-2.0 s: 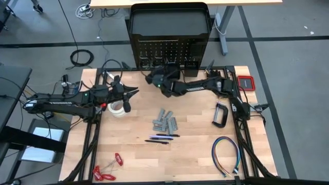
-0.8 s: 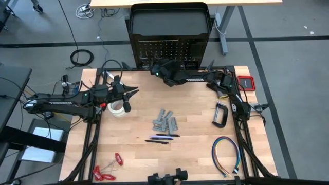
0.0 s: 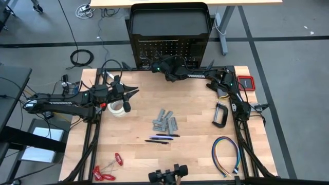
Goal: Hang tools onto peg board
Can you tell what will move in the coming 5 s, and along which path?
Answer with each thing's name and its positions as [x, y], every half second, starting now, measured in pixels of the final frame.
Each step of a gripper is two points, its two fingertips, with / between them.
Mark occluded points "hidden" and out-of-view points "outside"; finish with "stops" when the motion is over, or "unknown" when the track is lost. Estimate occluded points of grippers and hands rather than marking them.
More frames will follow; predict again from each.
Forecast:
black pen: [168, 135] [168, 135] [168, 135] [168, 135] [168, 135] [168, 135] [167, 135] [167, 135] [167, 115] [166, 96] [166, 77]
lavender pen: [161, 137] [161, 137] [161, 137] [161, 137] [161, 137] [161, 137] [160, 137] [181, 158] [182, 157] stops
dark gel pen: [161, 139] [161, 139] [161, 139] [161, 139] [161, 139] [161, 139] [159, 139] [158, 146] stops
black pen: [157, 142] [157, 142] [157, 142] [157, 142] [157, 142] [157, 142] [157, 142] [155, 149] stops
robot's left gripper: [138, 88]/[139, 90] [138, 88]/[139, 90] [136, 87]/[137, 89] [133, 86]/[134, 88] [133, 85]/[134, 87] [135, 89]/[135, 91] [140, 93]/[140, 95] [143, 93]/[143, 95] [142, 93]/[143, 95] [142, 96]/[143, 98] [144, 96]/[144, 98]
robot's right gripper: [160, 62]/[168, 60] [160, 62]/[167, 60] [156, 65]/[166, 62] [161, 79]/[171, 75] [167, 129]/[171, 119] [177, 140]/[179, 133] [173, 139]/[174, 136] [172, 136]/[173, 134] [173, 100]/[174, 99] [176, 82]/[177, 81] [173, 83]/[176, 80]

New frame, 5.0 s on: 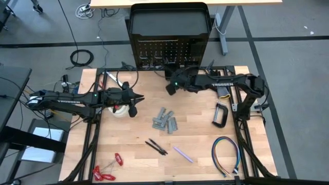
black pen: [166, 77] [171, 77] stops
lavender pen: [183, 155] [183, 155] [183, 155] hidden hidden [153, 114] [152, 112] [148, 109] [139, 101] [137, 96] [139, 97]
robot's left gripper: [144, 96]/[144, 98] [146, 98]/[146, 100] [148, 98]/[148, 100] [144, 93]/[144, 95] [140, 97]/[140, 99] [145, 103]/[145, 107] [152, 109]/[151, 115] [153, 111]/[153, 112] [148, 98]/[149, 99] [138, 89]/[139, 90] [141, 92]/[142, 93]
robot's right gripper: [173, 83]/[176, 80] [174, 133]/[175, 128] [175, 152]/[177, 146] [177, 149]/[179, 146] [169, 134]/[170, 132] [147, 114]/[148, 112] [142, 112]/[142, 110] [142, 109]/[142, 107] [149, 105]/[152, 97] [151, 106]/[155, 98] [142, 99]/[146, 92]

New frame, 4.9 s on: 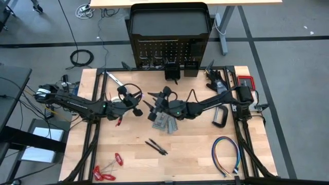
lavender pen: [139, 97] [139, 97] [141, 96] [161, 84] [168, 75] [170, 72] [171, 73] [172, 75] stops
robot's left gripper: [141, 92]/[142, 93] [141, 92]/[142, 93] [140, 92]/[141, 94] [136, 91]/[138, 94] [140, 95]/[142, 98] [140, 95]/[142, 98] [140, 95]/[142, 98] [140, 95]/[142, 99] [140, 95]/[142, 98] [141, 96]/[142, 99] [143, 100]/[144, 103]
robot's right gripper: [143, 100]/[148, 93] [141, 96]/[143, 92] [143, 94]/[144, 93] [160, 80]/[161, 79] [168, 73]/[169, 72] [169, 69]/[170, 69] [168, 74]/[171, 72] [169, 78]/[172, 75] [177, 88]/[180, 85] [176, 87]/[179, 84] [168, 124]/[169, 120]

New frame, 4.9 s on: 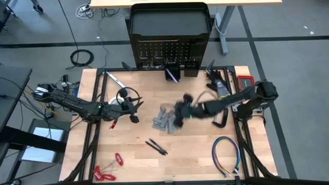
dark gel pen: [158, 146] [158, 146] [159, 144] [159, 142] [163, 140] [168, 137] [168, 137] [168, 136] [166, 134] [172, 96] [171, 83]
robot's left gripper: [142, 98]/[143, 101] [149, 112]/[149, 116] [150, 123]/[150, 126] [157, 130]/[157, 133] [157, 128]/[157, 132] [157, 126]/[157, 130] [156, 126]/[156, 130] [156, 124]/[157, 128] [156, 124]/[157, 128] [155, 121]/[156, 124] [154, 120]/[155, 123]
robot's right gripper: [170, 112]/[172, 108] [161, 147]/[162, 141] [164, 154]/[166, 148] [164, 145]/[165, 142] [165, 139]/[165, 138] [170, 133]/[171, 131] [171, 141]/[173, 136] [171, 140]/[173, 135] [169, 135]/[169, 134] [168, 96]/[168, 95] [170, 78]/[171, 77]

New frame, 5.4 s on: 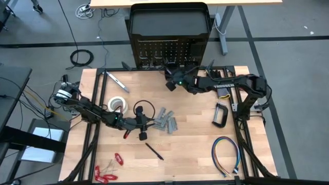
black pen: [155, 152] [155, 152] [155, 152] [155, 152] [155, 152] [154, 152] [155, 142] [164, 104] [172, 76] [172, 72] [176, 76]
robot's left gripper: [154, 120]/[155, 123] [155, 120]/[155, 123] [155, 120]/[155, 123] [156, 120]/[157, 123] [158, 122]/[158, 125] [158, 122]/[158, 125] [154, 119]/[154, 123] [148, 118]/[148, 123] stops
robot's right gripper: [174, 72]/[175, 71] [174, 69]/[176, 68] [170, 80]/[173, 77] [163, 143]/[165, 139] [159, 161]/[160, 155] [159, 157]/[161, 153] [164, 146]/[164, 145] [173, 106]/[173, 105] [177, 80]/[178, 79] [173, 85]/[177, 82] [182, 127]/[185, 123]

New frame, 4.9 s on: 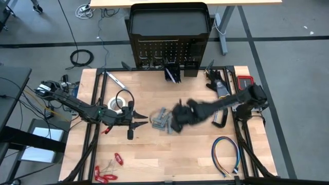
black C-clamp: [221, 115] [221, 115] [221, 115] [220, 114] [209, 114] [186, 120] [173, 133] [169, 138] [167, 139] [167, 137] [163, 122]
robot's left gripper: [148, 118]/[148, 122] [148, 117]/[148, 121] [148, 116]/[148, 120] [148, 114]/[148, 118] [148, 115]/[148, 119] [148, 114]/[148, 122] [157, 124]/[156, 135] [163, 132]/[161, 142] [163, 135]/[162, 138] [163, 133]/[162, 136] [158, 119]/[158, 121]
robot's right gripper: [177, 116]/[180, 112] [206, 126]/[212, 122] [212, 116]/[220, 116] [213, 115]/[218, 115] [208, 117]/[209, 116] [181, 132]/[181, 130] [175, 142]/[175, 141] [172, 144]/[172, 143] [169, 143]/[169, 142] [168, 138]/[167, 135] [187, 130]/[187, 124]

